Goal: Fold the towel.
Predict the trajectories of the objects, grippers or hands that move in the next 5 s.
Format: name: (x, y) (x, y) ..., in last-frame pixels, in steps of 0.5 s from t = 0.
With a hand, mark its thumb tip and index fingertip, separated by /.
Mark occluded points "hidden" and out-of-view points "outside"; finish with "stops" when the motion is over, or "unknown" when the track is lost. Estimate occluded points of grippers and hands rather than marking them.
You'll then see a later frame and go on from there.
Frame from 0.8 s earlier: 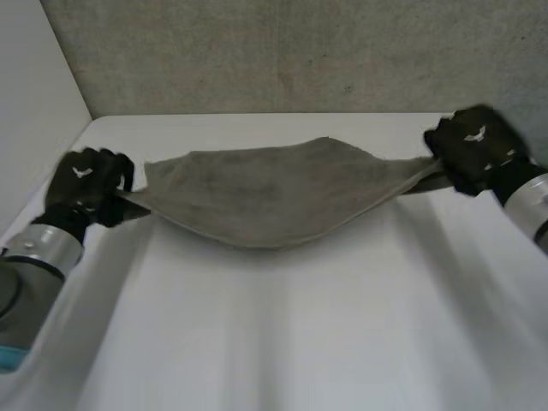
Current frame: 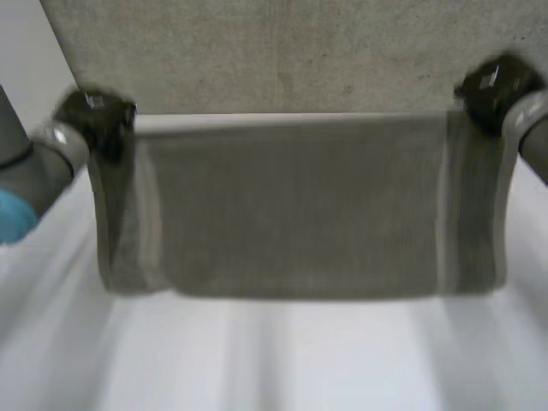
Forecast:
gray towel: (299, 208) (292, 202) (289, 201) (296, 219) (295, 221) (294, 221) (332, 223) (370, 224) (311, 218) (299, 229) (318, 234)
left robot hand: (119, 147)/(129, 126) (127, 180)/(136, 160) (127, 206)/(136, 187) (114, 202)/(126, 181) (159, 203)/(171, 157) (166, 224)/(176, 148) (163, 232)/(170, 149) (164, 234)/(169, 149) (169, 235)/(176, 151) (190, 246)/(202, 160) (208, 254)/(225, 168)
right robot hand: (479, 124)/(462, 103) (470, 164)/(452, 140) (470, 193)/(452, 169) (486, 183)/(470, 163) (448, 195)/(429, 153) (446, 233)/(425, 179) (491, 235)/(476, 190) (490, 209)/(480, 177) (281, 210)/(260, 179) (352, 242)/(322, 190) (417, 269)/(394, 236)

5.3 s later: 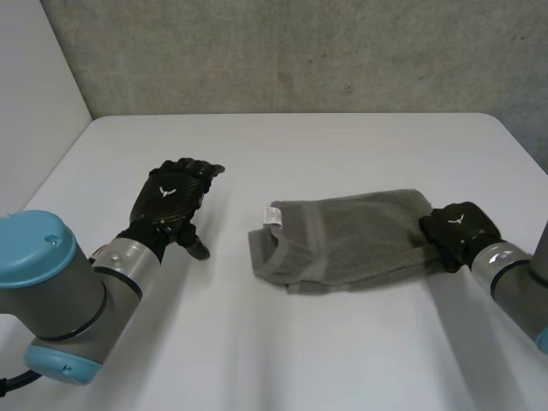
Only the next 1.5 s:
gray towel: (346, 241) (298, 243) (297, 251) (297, 253)
left robot hand: (206, 256)/(223, 169) (218, 187)/(230, 85) (250, 211)/(264, 114) (268, 293)/(283, 214)
right robot hand: (450, 266)/(427, 233) (255, 272)/(235, 247) (345, 255)/(313, 176) (345, 288)/(318, 220)

